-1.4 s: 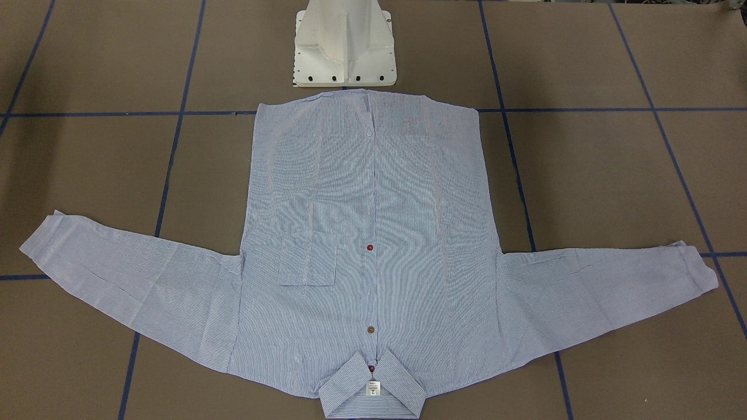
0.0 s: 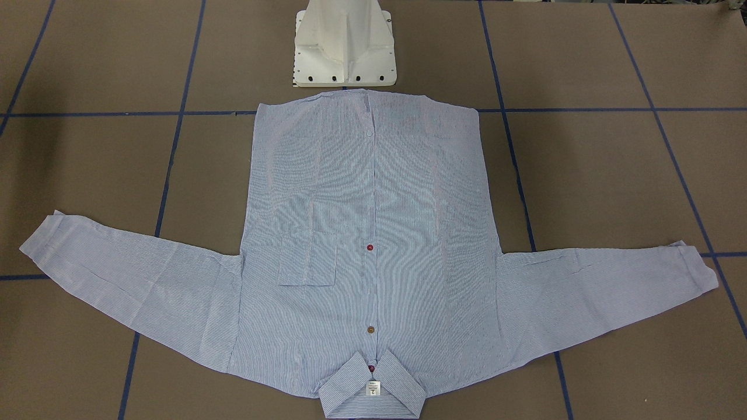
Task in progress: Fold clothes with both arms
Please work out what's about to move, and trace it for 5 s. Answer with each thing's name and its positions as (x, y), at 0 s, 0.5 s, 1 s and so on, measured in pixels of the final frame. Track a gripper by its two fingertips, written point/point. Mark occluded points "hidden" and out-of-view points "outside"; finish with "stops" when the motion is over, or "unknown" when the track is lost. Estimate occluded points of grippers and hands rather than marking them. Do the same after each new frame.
light blue striped shirt: (369, 259) (369, 259) (369, 259) (369, 259) (369, 259) (369, 259) (370, 259) (376, 258) (382, 257) (394, 257) (407, 256)
robot's right gripper: outside outside (44, 214)/(3, 215) (61, 224)/(25, 223) (65, 224)/(37, 223) (66, 223)/(40, 223) (62, 224)/(48, 224) (61, 223)/(59, 223) (107, 236)/(105, 236) (226, 252)/(224, 252) (341, 263)/(339, 263)

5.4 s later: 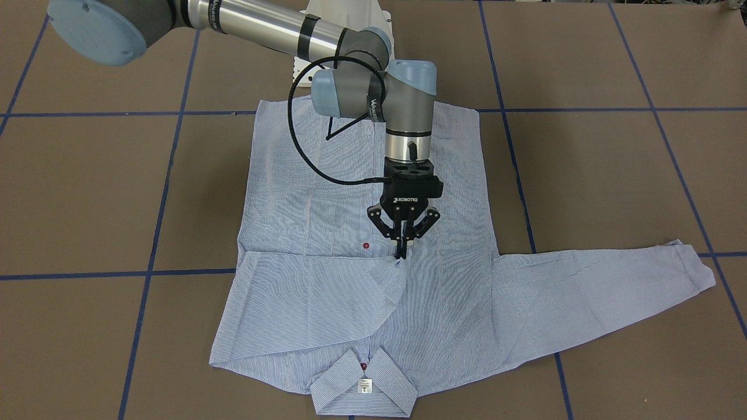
robot's left gripper: outside outside outside outside outside outside outside/(718, 225) (718, 246)/(685, 242) (700, 253)/(672, 249) (696, 252)/(672, 250) (683, 250)/(681, 250)
robot's right gripper: (400, 260)/(398, 260) (421, 256)/(419, 256) (464, 246)/(433, 245) (468, 246)/(419, 244) (362, 257)/(306, 261) (164, 242)/(100, 258) (66, 216)/(2, 235) (55, 213)/outside stops

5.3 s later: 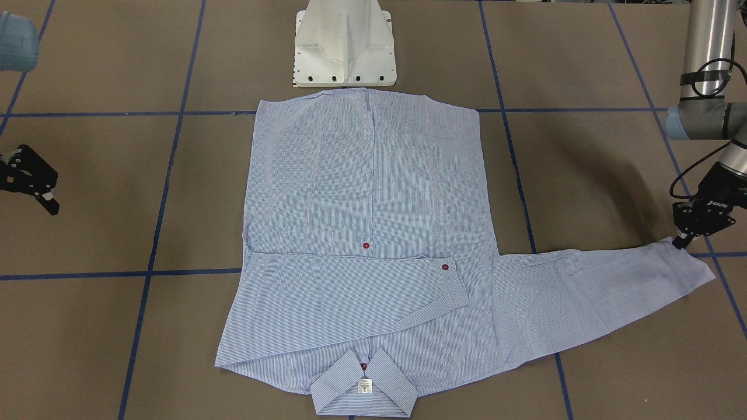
light blue striped shirt: (414, 254) (407, 254) (399, 253) (381, 252) (372, 252) (367, 251) stops
robot's left gripper: (676, 249)/(676, 249) (654, 252)/(654, 252) (613, 253)/(613, 253) (453, 249)/(453, 249) (375, 250)/(375, 250) (335, 239)/(335, 239) (314, 221)/(314, 221) (309, 209)/(284, 205) (344, 191)/(300, 179) (399, 161)/(357, 143) (491, 136)/(453, 119)
robot's right gripper: (55, 213)/outside (55, 213)/outside (54, 214)/outside (55, 213)/outside (54, 213)/outside (54, 214)/outside (54, 214)/outside (54, 214)/outside (90, 205)/(30, 218) (219, 159)/(170, 164) (269, 117)/(229, 118)

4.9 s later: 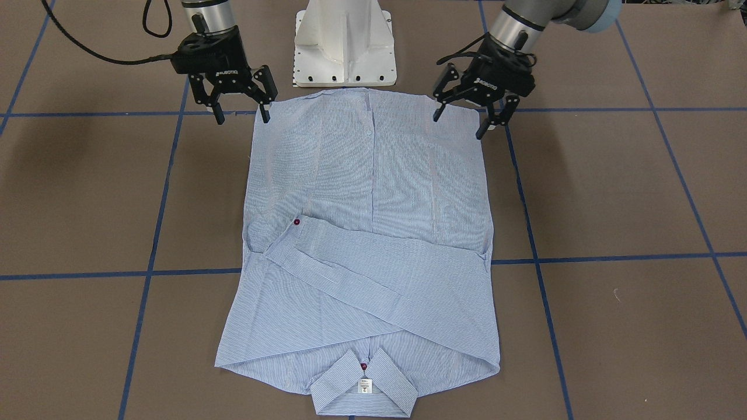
robot's left gripper: (475, 138)/(436, 122) (507, 129)/(473, 118) (501, 127)/(469, 120) (487, 124)/(465, 120) (482, 122)/(464, 119) (479, 119)/(462, 116) (480, 118)/(463, 116) (479, 118)/(464, 116) (477, 118)/(465, 116) (473, 118)/(469, 117) (469, 117)/(469, 117)
robot's right gripper: (266, 123)/(224, 124) (270, 108)/(230, 109) (270, 107)/(230, 109) (269, 108)/(230, 109) (269, 108)/(230, 109) (269, 108)/(230, 110) (269, 109)/(230, 110) (269, 109)/(230, 110) (269, 109)/(230, 110) (269, 109)/(230, 110) (275, 105)/(238, 105)

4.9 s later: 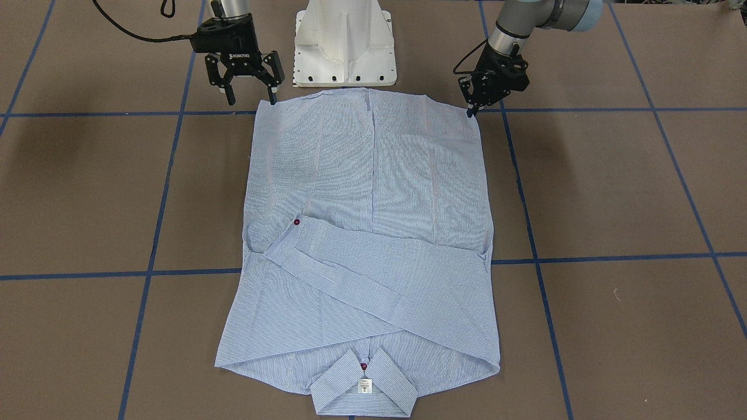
light blue striped shirt: (363, 250) (363, 250) (363, 250) (363, 250) (362, 235) (361, 215) (361, 194) (363, 158) (368, 184) (371, 209) (374, 225)
robot's left gripper: (470, 117)/(469, 117) (469, 116)/(468, 116) (469, 116)/(468, 116) (469, 116)/(468, 116) (466, 116)/(466, 116) (460, 99)/(459, 99) (454, 25)/(453, 25) (461, 2)/(460, 1) (474, 88)/(473, 88) (503, 124)/(503, 124) (481, 197)/(480, 197)
robot's right gripper: (273, 106)/(235, 106) (275, 109)/(246, 107) (268, 109)/(253, 109) (267, 108)/(255, 107) (265, 110)/(259, 109) (255, 105)/(255, 105) (228, 48)/(228, 48) (222, 32)/(221, 32) (251, 85)/(250, 85) (251, 153)/(251, 153) (250, 213)/(249, 213)

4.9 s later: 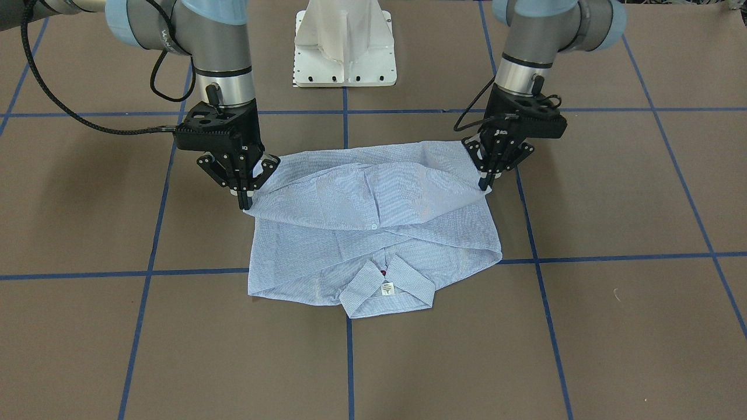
robot's left gripper: (486, 187)/(485, 187) (473, 200)/(472, 200) (499, 222)/(498, 222) (507, 242)/(506, 242) (508, 245)/(507, 245) (507, 245)/(507, 244) (508, 244)/(507, 244) (511, 245)/(503, 243) (523, 236)/(485, 224) (525, 193)/(487, 180) (498, 166)/(467, 155)
robot's right gripper: (247, 208)/(247, 208) (262, 222)/(262, 222) (269, 244)/(268, 244) (256, 256)/(255, 256) (250, 260)/(249, 260) (249, 268)/(249, 268) (248, 269)/(247, 269) (254, 270)/(236, 271) (262, 262)/(214, 268) (253, 245)/(203, 254) (252, 244)/(202, 253)

